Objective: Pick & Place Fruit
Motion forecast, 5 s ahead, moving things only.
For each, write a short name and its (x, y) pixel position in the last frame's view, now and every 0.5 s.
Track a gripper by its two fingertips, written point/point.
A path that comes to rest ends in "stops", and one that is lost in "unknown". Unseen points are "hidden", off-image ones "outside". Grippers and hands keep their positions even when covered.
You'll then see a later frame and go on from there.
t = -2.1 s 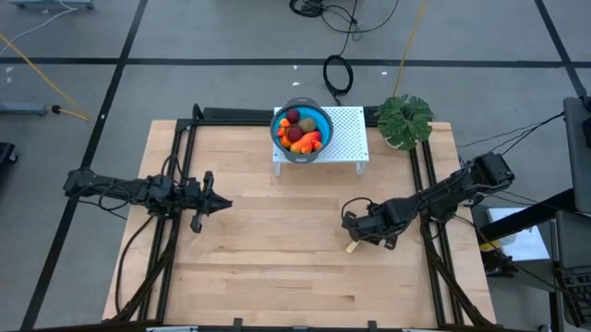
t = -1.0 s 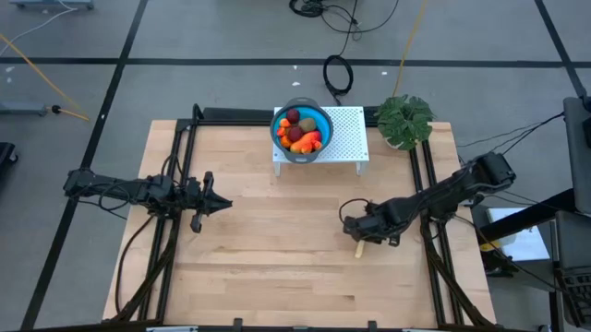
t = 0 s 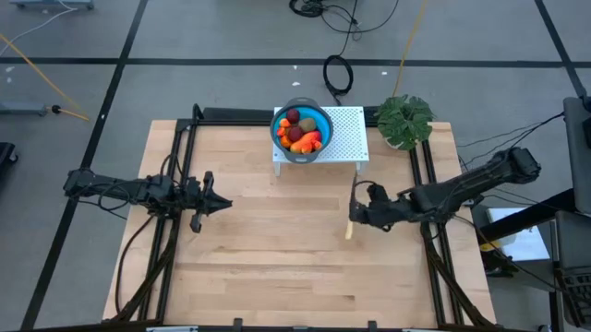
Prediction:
knife with cream handle: (352, 208) (355, 180) (356, 152) (352, 130) (346, 129) (344, 130) stops
robot's right gripper: (351, 217)/(352, 218) (354, 190)/(355, 190) (356, 163)/(356, 163) (352, 140)/(353, 140) (346, 138)/(347, 138) stops

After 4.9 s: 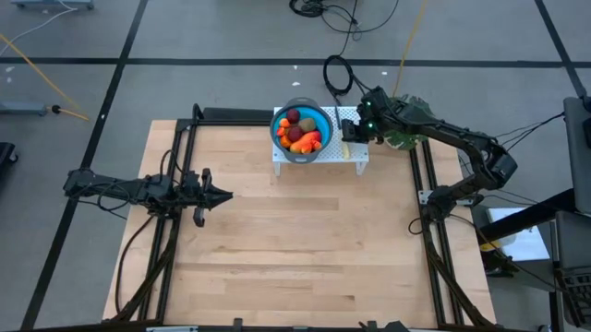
robot's right gripper: (343, 141)/(344, 141) (342, 141)/(344, 141) (342, 141)/(344, 141) (343, 139)/(345, 140) (343, 140)/(345, 141) (342, 140)/(346, 142) (342, 141)/(348, 143) (339, 144)/(345, 146) (346, 139)/(352, 139) (360, 151)/(363, 147) (373, 152)/(374, 152)

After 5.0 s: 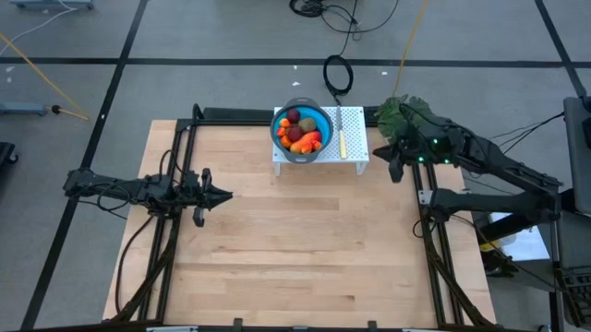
robot's right gripper: (373, 152)/(374, 152) (384, 170)/(384, 170) (382, 172)/(382, 172) (376, 166)/(376, 166) (381, 168)/(381, 168) (374, 174)/(374, 174) (373, 175)/(373, 175) (372, 175)/(373, 175) (372, 176)/(372, 175) (373, 172)/(373, 172) (374, 170)/(374, 170)

